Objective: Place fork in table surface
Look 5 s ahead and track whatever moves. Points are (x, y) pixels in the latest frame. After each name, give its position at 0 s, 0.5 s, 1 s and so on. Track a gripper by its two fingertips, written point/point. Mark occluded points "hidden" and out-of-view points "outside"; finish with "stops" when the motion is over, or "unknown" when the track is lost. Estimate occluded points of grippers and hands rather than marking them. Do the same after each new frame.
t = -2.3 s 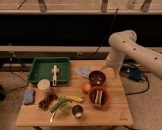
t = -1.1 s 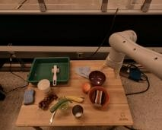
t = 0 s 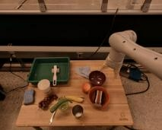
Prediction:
green cucumber: (59, 104) (59, 104) (59, 104) (59, 104) (59, 104) (60, 108) (63, 115) (64, 118) stops
robot's right gripper: (115, 80)/(100, 74) (114, 80)/(100, 74) (105, 84)/(90, 79) (87, 92)/(72, 89) (70, 102)/(54, 101) (63, 100)/(47, 100) (64, 96)/(48, 96) (65, 96)/(50, 96) (67, 97)/(52, 98) (68, 97)/(54, 98) (66, 98)/(54, 99)

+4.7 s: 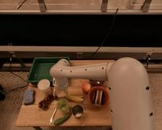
metal fork: (55, 113) (55, 113) (55, 113) (55, 113) (55, 113) (55, 113) (55, 111) (54, 108) (54, 102) (55, 91) (57, 80)
robot's right gripper: (68, 97)/(54, 98) (66, 99)/(54, 100) (66, 101)/(54, 102) (65, 103)/(53, 104) (64, 102)/(51, 104) (64, 100)/(52, 102) (60, 100)/(58, 100) (60, 98)/(59, 98) (60, 92)/(58, 92) (60, 83)/(58, 83) (62, 75)/(61, 75)

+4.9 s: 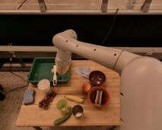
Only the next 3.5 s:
metal fork: (57, 81) (59, 77) (64, 80) (69, 82) (67, 87) (64, 90) (63, 91) (64, 90)
robot's right gripper: (62, 76)/(60, 76) (65, 72)/(64, 72) (70, 71)/(69, 71) (74, 76)/(73, 76) (72, 81)/(71, 81) (69, 85)/(67, 86) (75, 85)/(62, 85) (79, 82)/(62, 82)

